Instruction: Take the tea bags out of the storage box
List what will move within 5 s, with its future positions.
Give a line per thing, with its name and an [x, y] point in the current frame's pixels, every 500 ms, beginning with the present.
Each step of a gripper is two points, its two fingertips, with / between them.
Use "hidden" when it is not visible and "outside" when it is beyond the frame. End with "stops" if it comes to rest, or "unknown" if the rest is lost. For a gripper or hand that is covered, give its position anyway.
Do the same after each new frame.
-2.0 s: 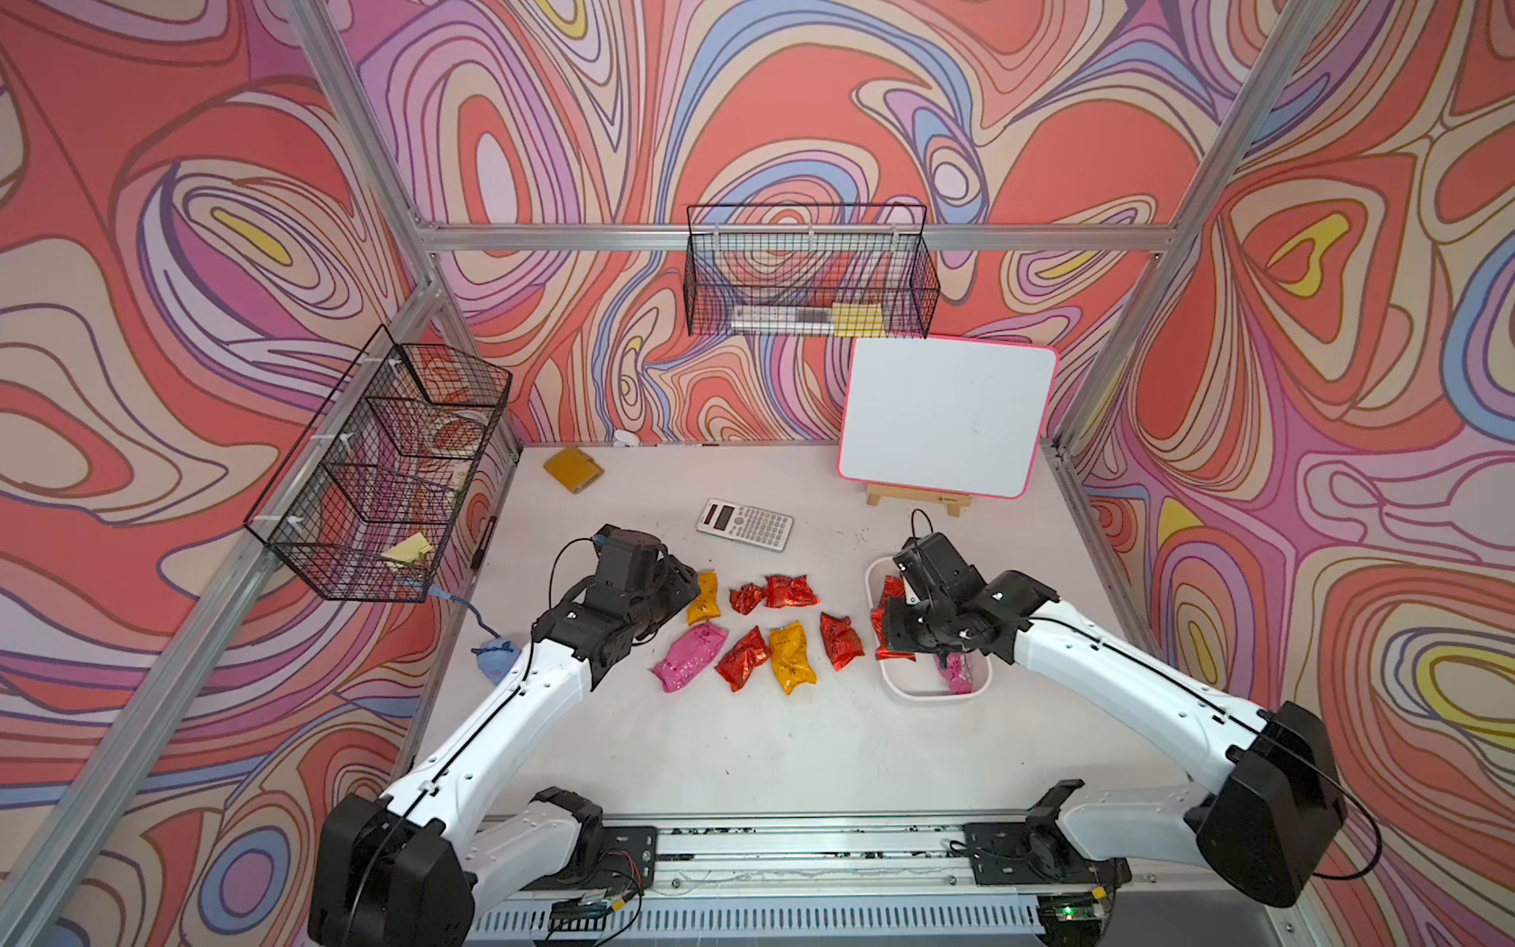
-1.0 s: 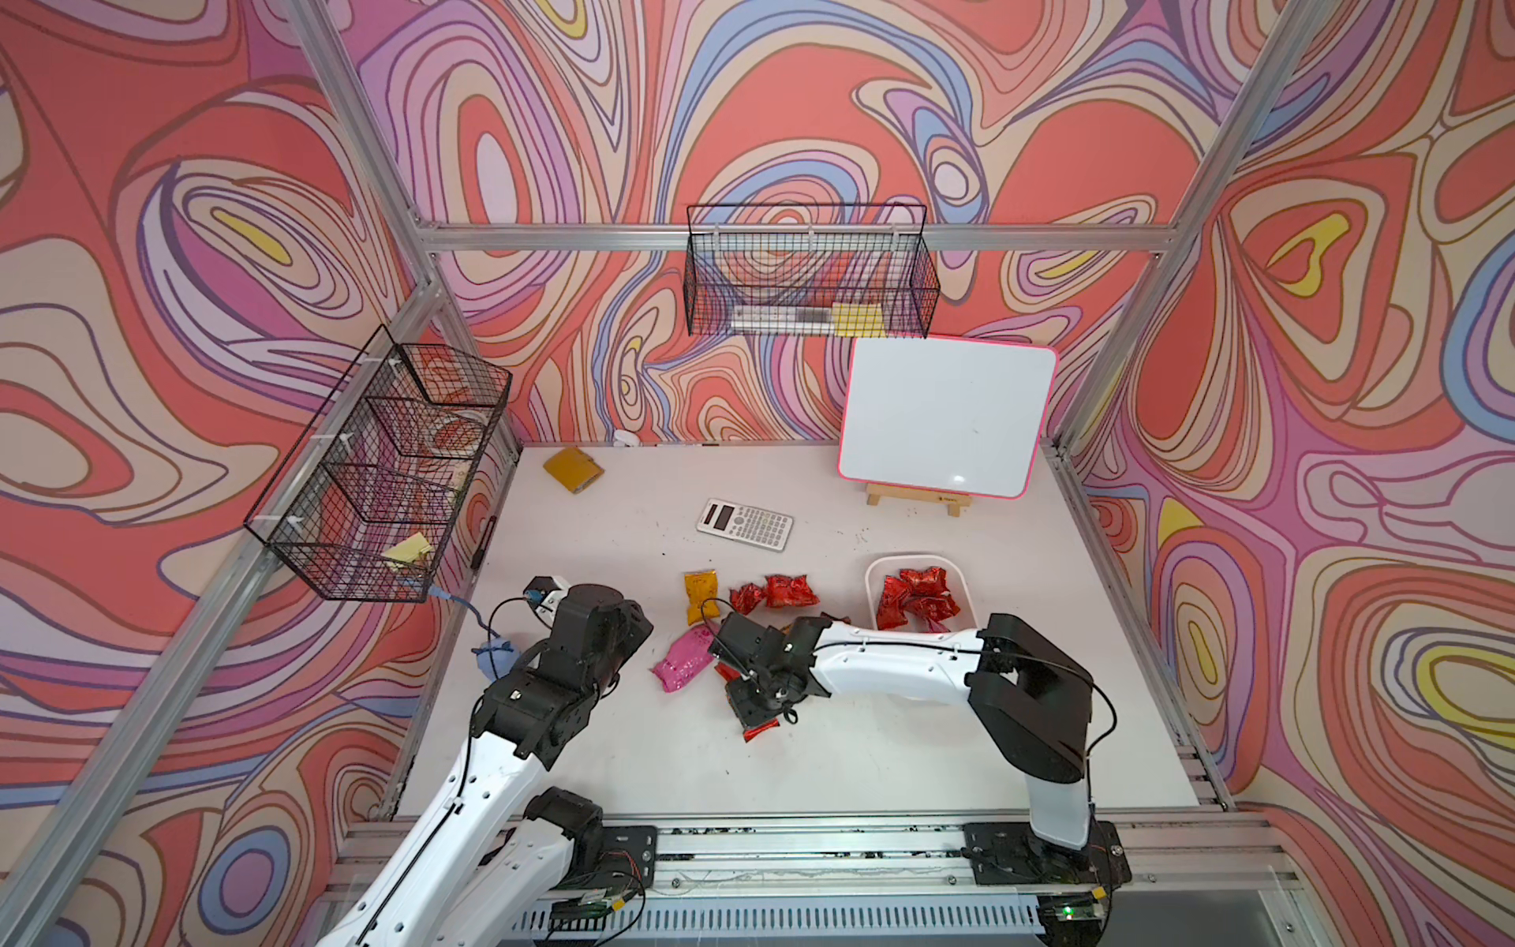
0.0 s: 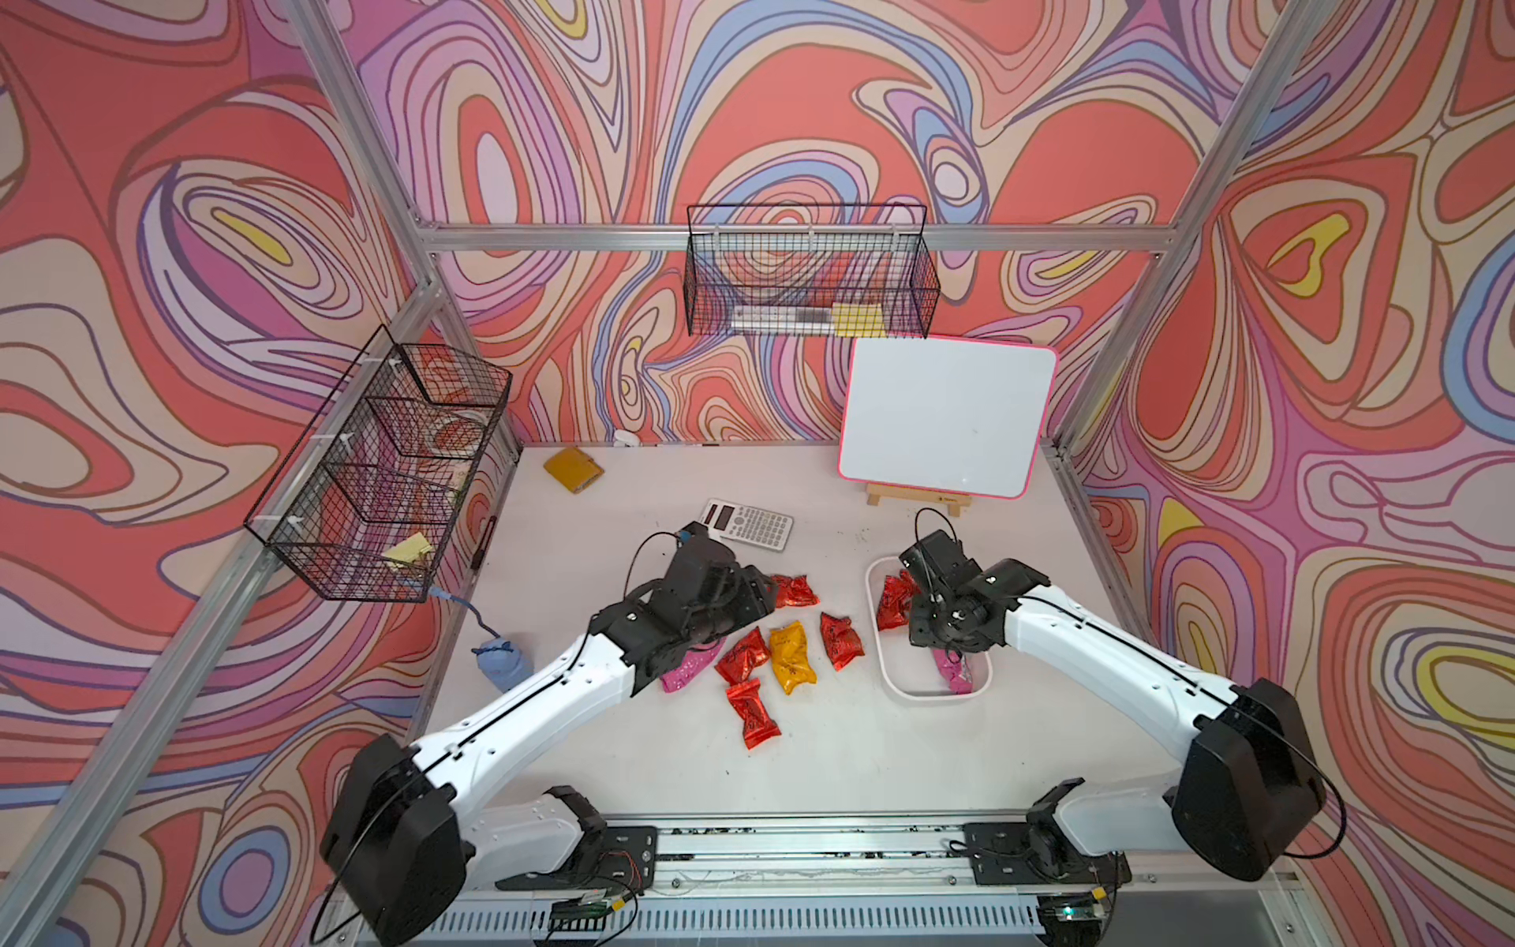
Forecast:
pink tea bag: [952, 661] [952, 661] [947, 657] [953, 650] [957, 641] [915, 637] [839, 682] [822, 697] stops
robot's left gripper: [746, 600]/[775, 585] [846, 635]/[875, 623] [864, 646]/[883, 638] [891, 634]/[897, 633] [905, 631]/[910, 630] [841, 575]/[861, 568] [745, 610]/[768, 593] [747, 609]/[773, 593] [827, 622]/[857, 611] [863, 647]/[891, 638] [872, 648]/[896, 641]
robot's right gripper: [918, 629]/[948, 632] [948, 655]/[978, 663] [949, 657]/[957, 659] [959, 654]/[961, 654] [981, 646]/[983, 647] [938, 638]/[939, 638] [841, 687]/[845, 687] [839, 668]/[862, 669] [906, 606]/[934, 615] [897, 612]/[919, 623] [897, 610]/[909, 617]

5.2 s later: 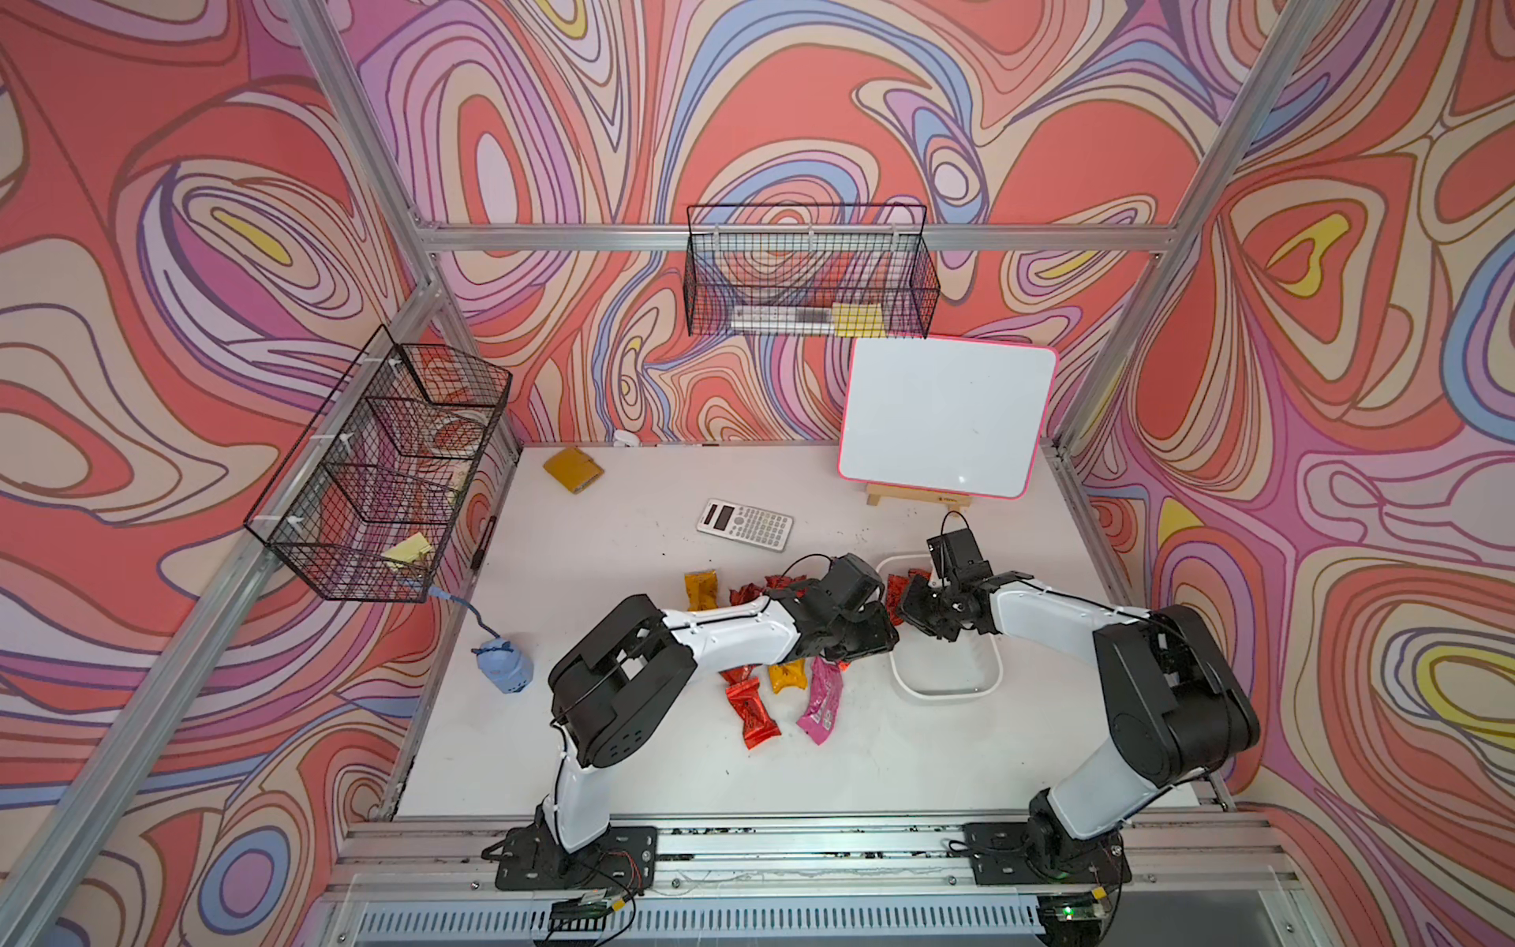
red tea bag: [900, 599] [916, 615] [948, 627] [935, 616] [888, 592] [854, 583] [842, 582] stops
red tea bag: hidden [940, 606] [958, 617] [969, 629] stops
red tea bag: [933, 582] [933, 582] [954, 592] hidden hidden hidden hidden hidden [968, 599] stops
robot's left gripper: [878, 644]/[899, 639] [888, 644]/[897, 642] [902, 640]/[907, 639] [881, 635]/[905, 632] [771, 601]/[794, 589] [738, 613]/[761, 599] [761, 621]/[786, 608] [843, 616]/[869, 609] [886, 634]/[912, 631] [894, 647]/[913, 644] [918, 658]/[926, 656]
robot's right gripper: [898, 611]/[904, 615] [918, 632]/[919, 633] [966, 646]/[967, 647] [981, 633]/[982, 634] [897, 602]/[898, 602] [843, 592]/[845, 593] [849, 574]/[867, 582] [957, 615]/[982, 628] [964, 631]/[990, 644] [966, 635]/[973, 638] [971, 644]/[972, 644]

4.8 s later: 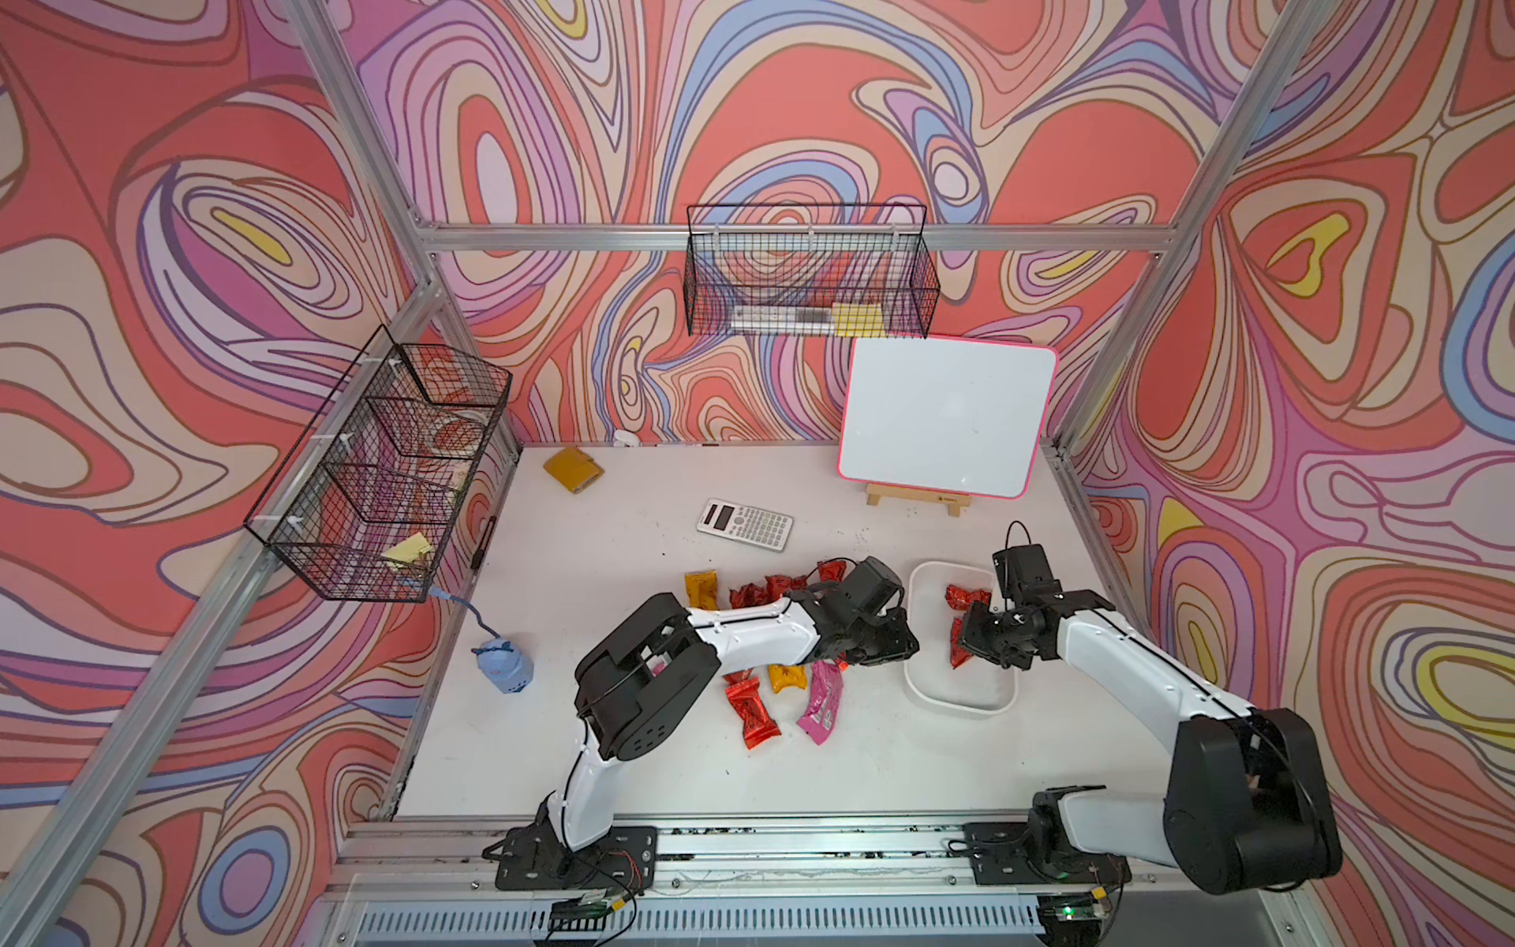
red tea bag: [963, 639] [962, 621] [905, 603] [868, 610] stops
red tea bag: [968, 599] hidden hidden [968, 601] [968, 601] [968, 601] [968, 601] [964, 601] [949, 603] [881, 655] [872, 687]
robot's left gripper: [908, 651]/[920, 648] [917, 663]/[933, 659] [836, 603]/[863, 592] [775, 610]/[799, 596] [782, 612]/[806, 599] [785, 611]/[810, 599] [778, 608]/[802, 596] [766, 607]/[790, 594] [755, 610]/[778, 595] [739, 613]/[761, 598] [727, 617]/[750, 601]
robot's right gripper: [967, 643]/[969, 644] [979, 636]/[979, 636] [911, 601]/[912, 601] [869, 606]/[871, 607] [873, 586]/[895, 591] [965, 595]/[993, 621] [967, 584]/[986, 614] [968, 594]/[974, 603] [969, 590]/[973, 594] [876, 660]/[882, 661] [860, 675]/[882, 672]

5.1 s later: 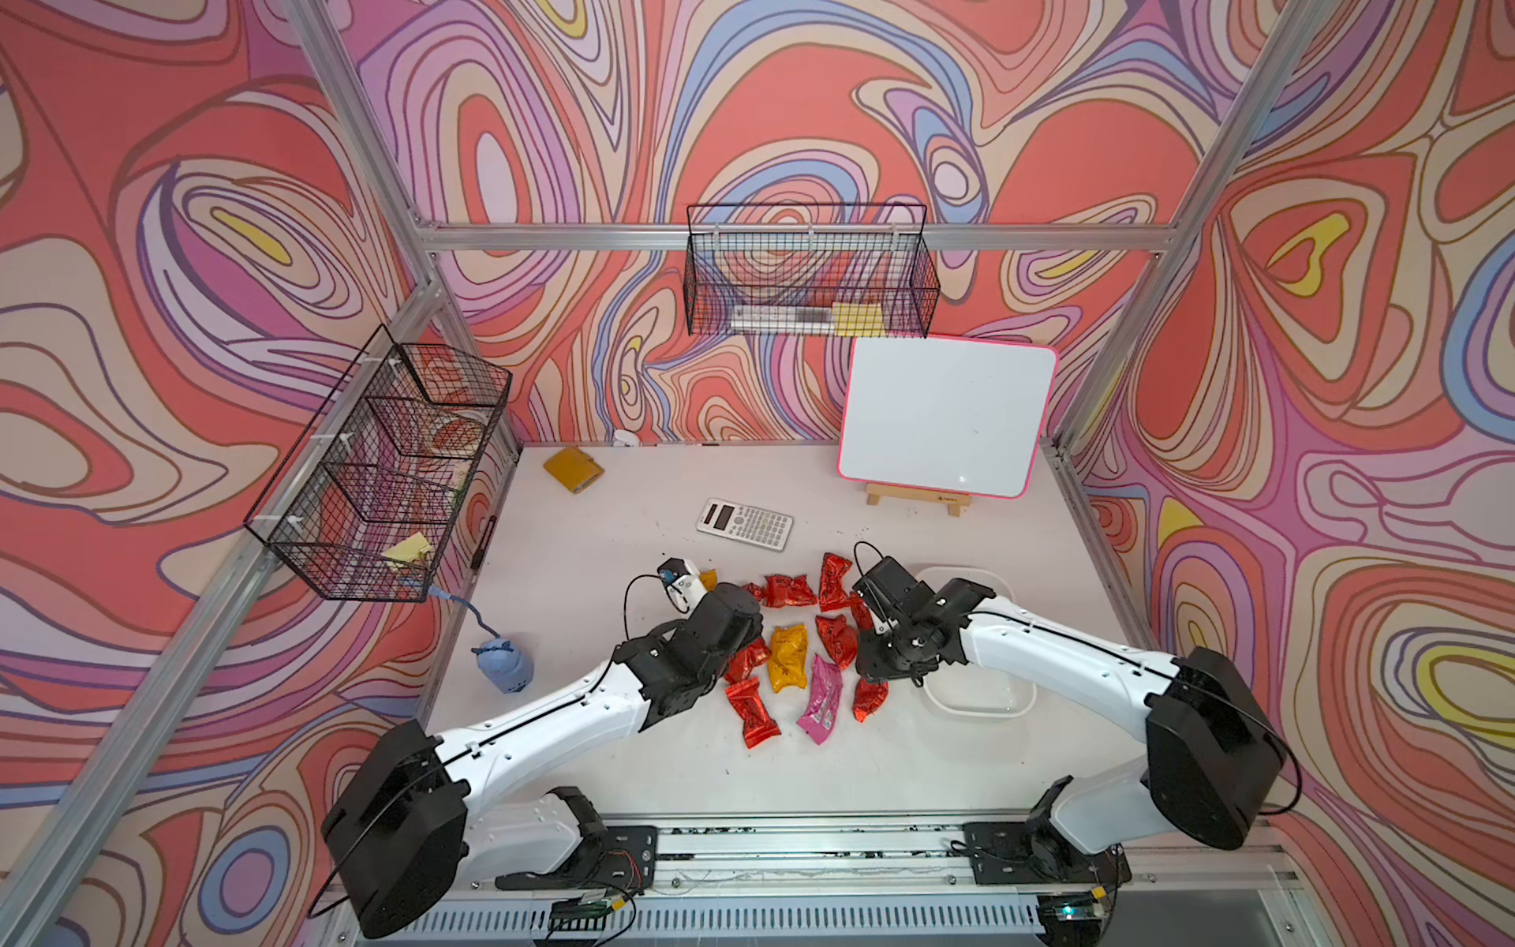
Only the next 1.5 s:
robot's left gripper: [725, 615]/[748, 600] [635, 591]/[673, 569] [568, 591]/[628, 575] [557, 594]/[615, 583]
robot's right gripper: [860, 668]/[886, 665] [958, 570]/[1000, 581] [996, 581]/[1042, 597] [970, 546]/[1015, 554]

